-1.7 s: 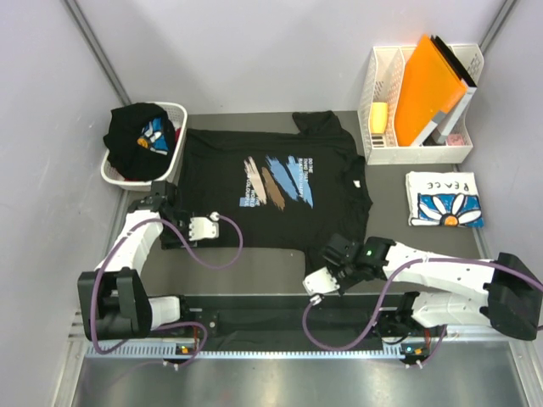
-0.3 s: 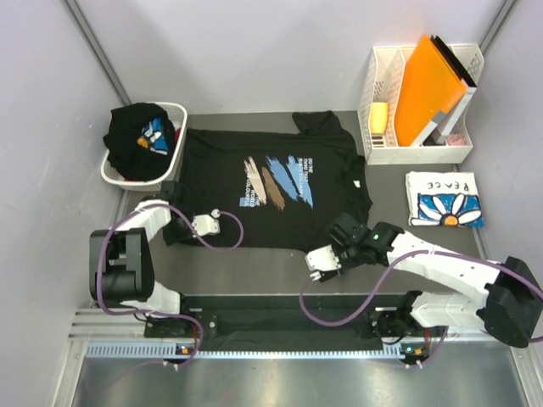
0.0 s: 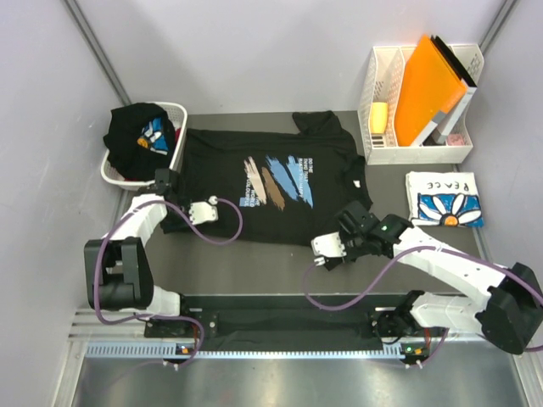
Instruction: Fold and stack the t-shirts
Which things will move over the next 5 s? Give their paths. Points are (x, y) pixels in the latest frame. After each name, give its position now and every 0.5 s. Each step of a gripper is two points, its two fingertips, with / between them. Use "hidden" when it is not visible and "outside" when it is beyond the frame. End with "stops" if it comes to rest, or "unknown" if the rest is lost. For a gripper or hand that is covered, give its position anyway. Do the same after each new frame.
black t-shirt with brushstroke print: (277, 187) (276, 179) (276, 174) stops
robot's left gripper: (174, 227)/(174, 227) (173, 221)/(173, 221) (174, 210)/(174, 210) (174, 188)/(174, 188) (179, 189)/(179, 189) (181, 190)/(181, 190) (179, 183)/(179, 183) (181, 182)/(181, 182) (183, 180)/(183, 180) stops
robot's right gripper: (359, 240)/(359, 240) (374, 215)/(374, 214) (378, 195)/(378, 195) (370, 182)/(370, 182) (366, 172)/(366, 172) (361, 169)/(361, 169) (360, 163)/(360, 162) (357, 164)/(357, 164) (354, 164)/(354, 164) (353, 161)/(353, 161) (349, 166)/(349, 166)

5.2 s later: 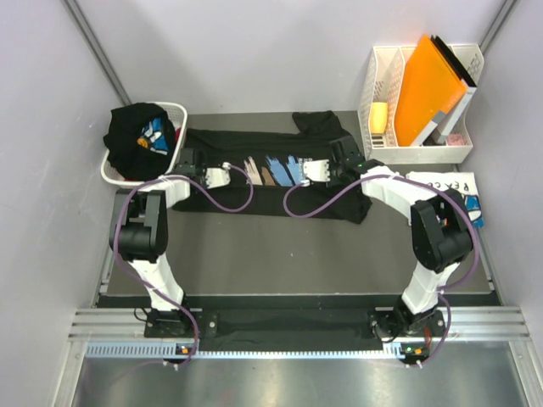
robot's left gripper: (184, 181)/(184, 182) (177, 171)/(179, 176) (187, 173)/(189, 178) (192, 190)/(193, 195) (195, 191)/(196, 196) (197, 193)/(198, 197) (198, 192)/(199, 196) (198, 191)/(200, 195) (198, 190)/(199, 195) (200, 195)/(200, 195) (205, 194)/(205, 194)
robot's right gripper: (347, 167)/(347, 167) (347, 169)/(347, 168) (345, 170)/(345, 170) (342, 166)/(342, 166) (341, 151)/(341, 151) (339, 148)/(339, 148) (339, 146)/(339, 145) (337, 147)/(337, 142) (337, 154)/(346, 131) (362, 197)/(372, 180) (362, 216)/(371, 204)

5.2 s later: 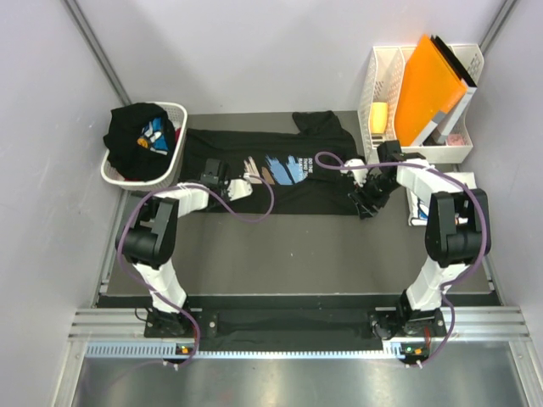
robot's left gripper: (207, 197)/(207, 197) (207, 196)/(207, 196) (208, 196)/(208, 196) (207, 196)/(207, 196) (206, 190)/(207, 192) (197, 165)/(202, 175) (196, 157)/(201, 166) (198, 150)/(203, 159) stops
robot's right gripper: (362, 218)/(370, 206) (360, 217)/(367, 207) (366, 212)/(366, 211) (372, 208)/(375, 202) (369, 189)/(372, 180) (345, 184)/(346, 177) (328, 172)/(328, 165) (331, 178)/(330, 170) (330, 181)/(329, 172) (330, 190)/(329, 180) (329, 185)/(328, 180)

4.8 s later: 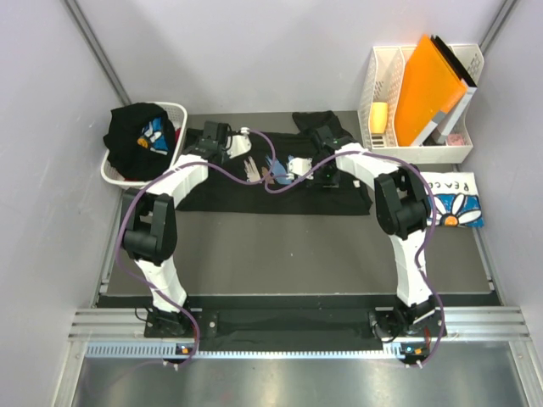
robot's right gripper: (329, 187)/(328, 179) (327, 180)/(327, 180) (328, 183)/(327, 175) (325, 176)/(324, 168) (324, 183)/(323, 168) (320, 176)/(320, 162) (320, 179)/(321, 165) (321, 181)/(322, 168) (322, 172)/(322, 171) (315, 162)/(315, 161) (306, 159)/(306, 159)

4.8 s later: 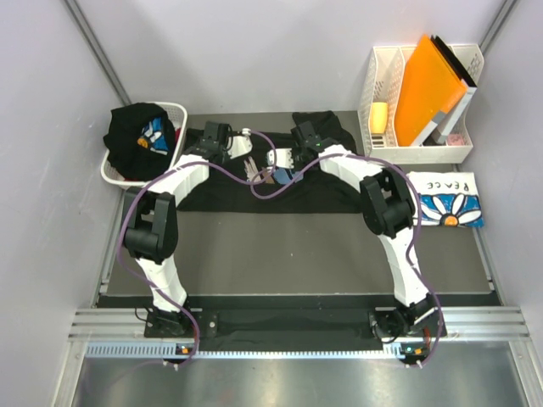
robot's left gripper: (201, 149)/(206, 158) (201, 149)/(206, 158) (201, 149)/(206, 158) (208, 168)/(208, 168) (204, 190)/(204, 190) (204, 185)/(204, 185) (202, 184)/(202, 184) (194, 182)/(194, 182) (193, 182)/(193, 182) (191, 184)/(191, 184) (193, 183)/(194, 187)
robot's right gripper: (307, 161)/(307, 161) (302, 154)/(302, 154) (300, 165)/(299, 145) (328, 146)/(328, 145) (343, 166)/(343, 166) (340, 182)/(340, 182) (342, 187)/(342, 187) (346, 187)/(346, 187) (347, 187)/(347, 187) (351, 189)/(352, 185) (349, 174)/(353, 164)

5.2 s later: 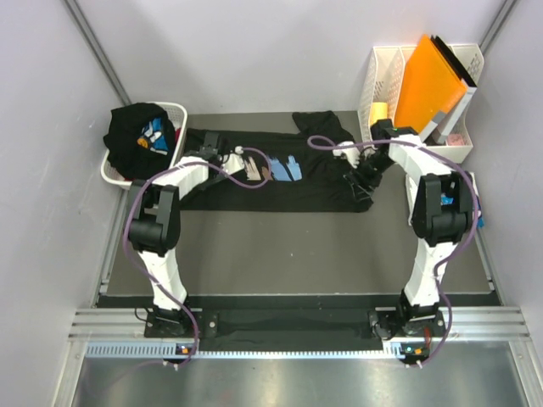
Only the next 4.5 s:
robot's left gripper: (195, 176)/(198, 184) (187, 182)/(188, 185) (186, 186)/(186, 188) (187, 187)/(187, 187) (186, 183)/(186, 183) (186, 183)/(186, 183) (186, 182)/(186, 182) (184, 177)/(186, 186) (176, 171)/(181, 185) (180, 180)/(180, 180)
robot's right gripper: (357, 200)/(362, 190) (363, 216)/(368, 209) (363, 215)/(367, 207) (363, 214)/(367, 206) (361, 209)/(366, 202) (367, 214)/(367, 214) (372, 212)/(373, 212) (375, 215)/(381, 205) (379, 198)/(379, 198) (357, 195)/(357, 195)

